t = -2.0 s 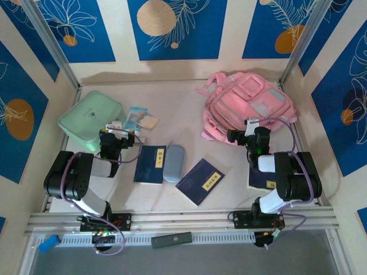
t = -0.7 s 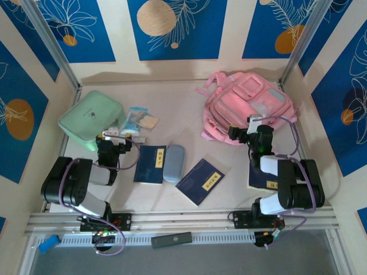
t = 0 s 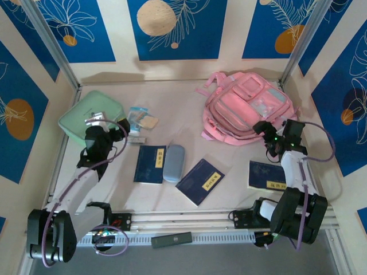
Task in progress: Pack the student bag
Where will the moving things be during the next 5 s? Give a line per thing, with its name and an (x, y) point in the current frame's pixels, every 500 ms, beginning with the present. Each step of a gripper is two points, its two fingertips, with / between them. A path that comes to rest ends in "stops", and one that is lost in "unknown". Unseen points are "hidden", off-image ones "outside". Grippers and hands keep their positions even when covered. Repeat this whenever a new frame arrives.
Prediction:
pink backpack: (248, 108) (248, 108) (248, 108) (237, 107) (220, 110) (222, 112) (222, 113) (222, 113) (222, 112) (221, 112) (206, 109)
robot's left gripper: (104, 125)/(123, 120) (129, 134)/(145, 129) (147, 137)/(164, 133) (146, 133)/(163, 129) (146, 130)/(164, 127) (161, 132)/(178, 127) (173, 130)/(185, 124) (181, 127)/(188, 122) (184, 124)/(184, 123) (183, 120)/(183, 120) (168, 113)/(168, 113)
robot's right gripper: (256, 128)/(267, 144) (242, 137)/(253, 154) (237, 134)/(245, 145) (226, 138)/(226, 138) (216, 141)/(216, 141) (226, 139)/(234, 142) (197, 144)/(206, 145) (199, 142)/(205, 143) (199, 139)/(201, 139) (203, 138)/(203, 138) (218, 144)/(218, 144)

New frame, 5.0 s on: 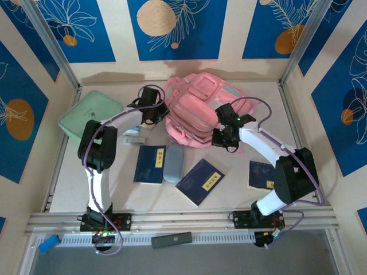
robot's left gripper: (168, 113)/(168, 113) (174, 116)/(174, 116) (174, 117)/(174, 116) (173, 116)/(174, 116) (169, 114)/(170, 114) (160, 112)/(168, 105) (188, 143)/(197, 134) (192, 148)/(198, 140) (196, 142)/(196, 141) (196, 135)/(197, 134) (194, 133)/(195, 133)
robot's right gripper: (219, 144)/(219, 144) (190, 134)/(195, 136) (192, 136)/(197, 137) (197, 137)/(197, 137) (221, 143)/(221, 143) (214, 140)/(214, 140) (210, 143)/(210, 143) (209, 145)/(209, 145) (219, 145)/(219, 145) (237, 137)/(237, 137) (236, 134)/(236, 134)

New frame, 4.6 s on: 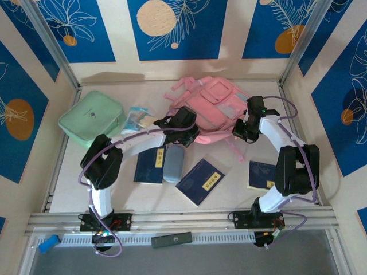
pink backpack: (212, 109) (214, 110) (215, 110) (215, 111) (214, 112) (218, 110) (223, 107) (223, 107) (222, 106) (223, 104) (224, 101)
robot's left gripper: (196, 134)/(196, 134) (196, 134)/(196, 134) (198, 141)/(207, 134) (176, 126)/(186, 123) (176, 127)/(184, 126) (180, 132)/(185, 131) (198, 139)/(203, 138) (188, 126)/(193, 126) (184, 125)/(191, 125) (184, 125)/(191, 125) (194, 122)/(200, 124)
robot's right gripper: (238, 136)/(238, 136) (235, 131)/(235, 131) (232, 124)/(244, 128) (212, 143)/(225, 154) (201, 137)/(208, 153) (208, 136)/(212, 142) (223, 131)/(234, 145) (221, 135)/(226, 152) (220, 126)/(224, 144) (219, 136)/(221, 142) (222, 128)/(222, 129)

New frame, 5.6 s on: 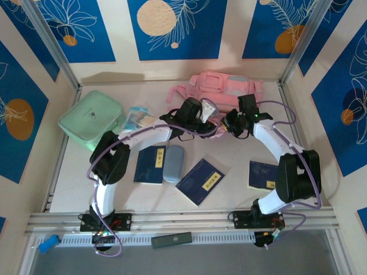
pink backpack: (223, 101) (221, 101) (218, 101) (214, 100) (210, 100) (210, 100) (208, 100) (201, 100) (199, 101) stops
robot's left gripper: (212, 126)/(216, 130) (220, 125)/(223, 127) (215, 123)/(221, 127) (209, 121)/(217, 127) (209, 119)/(216, 125) (208, 118)/(215, 122) (205, 117)/(214, 124) (198, 112)/(206, 120) (196, 113)/(202, 120) (206, 111)/(211, 118) (205, 119)/(209, 123)
robot's right gripper: (224, 123)/(225, 125) (228, 123)/(229, 124) (225, 120)/(226, 122) (224, 120)/(225, 121) (220, 119)/(221, 120) (219, 118)/(220, 120) (218, 117)/(219, 118) (214, 114)/(216, 114) stops

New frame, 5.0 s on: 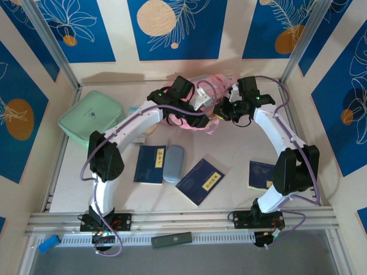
pink backpack: (198, 101) (198, 101) (198, 101) (198, 101) (198, 101) (198, 102) (197, 102) (196, 103) (193, 109) (193, 116) (194, 118)
robot's left gripper: (205, 120)/(209, 124) (198, 115)/(205, 123) (202, 116)/(208, 124) (203, 115)/(208, 121) (203, 116)/(205, 119) (202, 120)/(202, 121) (187, 125)/(188, 125) (168, 127)/(168, 127) (157, 124)/(159, 125) (176, 129)/(185, 135) (193, 130)/(200, 138)
robot's right gripper: (214, 113)/(215, 114) (214, 113)/(215, 114) (214, 113)/(215, 114) (213, 114)/(215, 114) (213, 114)/(215, 114) (215, 114)/(216, 115) (216, 115)/(217, 116) (216, 115)/(217, 116) (211, 127)/(215, 129) (223, 134)/(237, 144) (227, 141)/(241, 152)

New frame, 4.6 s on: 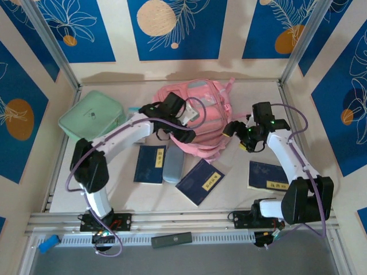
robot's left gripper: (184, 130)/(192, 137) (193, 129)/(200, 137) (184, 143)/(193, 149) (187, 165)/(197, 169) (188, 166)/(199, 170) (189, 172)/(201, 175) (187, 176)/(198, 179) (188, 179)/(198, 181) stops
robot's right gripper: (226, 135)/(240, 145) (225, 142)/(239, 153) (213, 166)/(227, 174) (212, 180)/(222, 187) (215, 167)/(222, 175) (217, 152)/(225, 159) (214, 179)/(224, 187) (216, 165)/(225, 173) (209, 179)/(220, 186) (211, 173)/(218, 179) (214, 180)/(221, 185)

